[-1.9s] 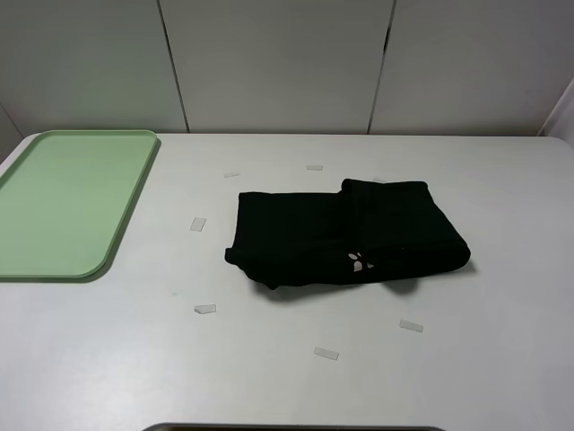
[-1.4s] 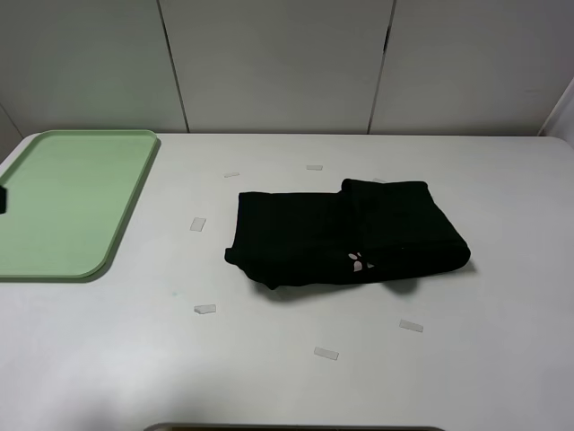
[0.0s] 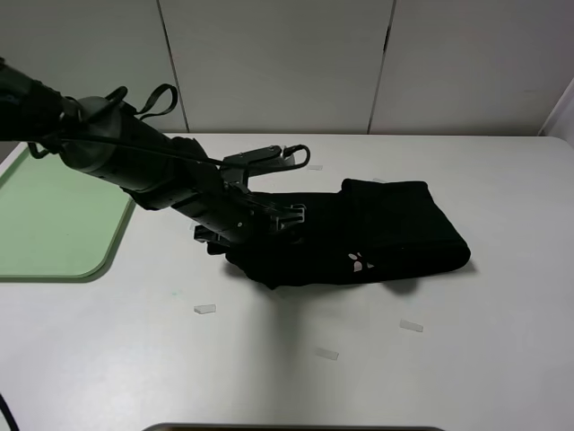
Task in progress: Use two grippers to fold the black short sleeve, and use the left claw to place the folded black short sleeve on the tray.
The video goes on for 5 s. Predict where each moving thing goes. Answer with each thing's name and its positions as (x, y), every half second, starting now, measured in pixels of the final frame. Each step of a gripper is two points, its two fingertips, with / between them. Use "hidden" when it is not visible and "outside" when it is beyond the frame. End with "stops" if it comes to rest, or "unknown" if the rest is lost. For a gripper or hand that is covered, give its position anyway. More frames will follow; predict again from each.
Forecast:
black short-sleeve shirt: (348, 235) (348, 235) (347, 237) (296, 247) (215, 260) (200, 257) (227, 264) (238, 268) (248, 272) stops
left gripper: (244, 255)/(292, 241) (263, 247)/(274, 242) (263, 243)/(271, 241) (205, 220)/(213, 217) (128, 209)/(136, 207) (129, 199)/(138, 197) (195, 231)/(204, 232) (246, 264)/(256, 266) (297, 296)/(308, 300) (260, 257)/(312, 276) (227, 248)/(280, 262)

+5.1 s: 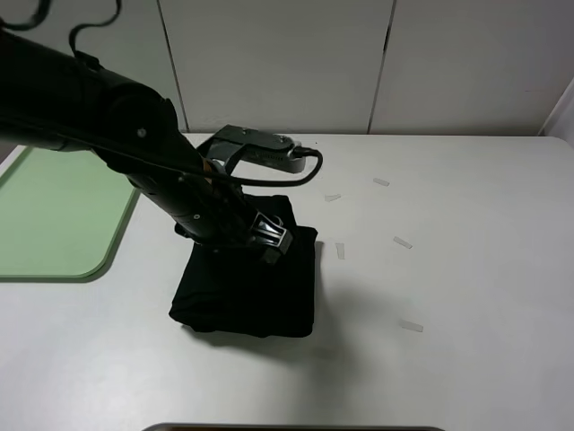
black short-sleeve shirt: (248, 272) (252, 272) (255, 271) (258, 271) (258, 271) (261, 271) (269, 269) (275, 267) (256, 260) (175, 230) (124, 221)
left gripper: (219, 248)/(271, 261) (214, 241)/(272, 254) (209, 234)/(272, 247) (187, 227)/(252, 234) (149, 251)/(209, 247) (169, 268)/(222, 255) (200, 267)/(232, 257) (229, 266)/(240, 258) (206, 248)/(215, 242) (126, 215)/(135, 208) outside

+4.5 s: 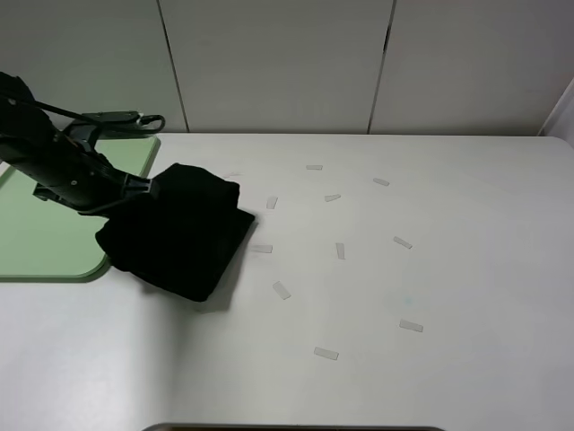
black short-sleeve shirt: (177, 231) (126, 221) (75, 212) (34, 204) (31, 205) stops

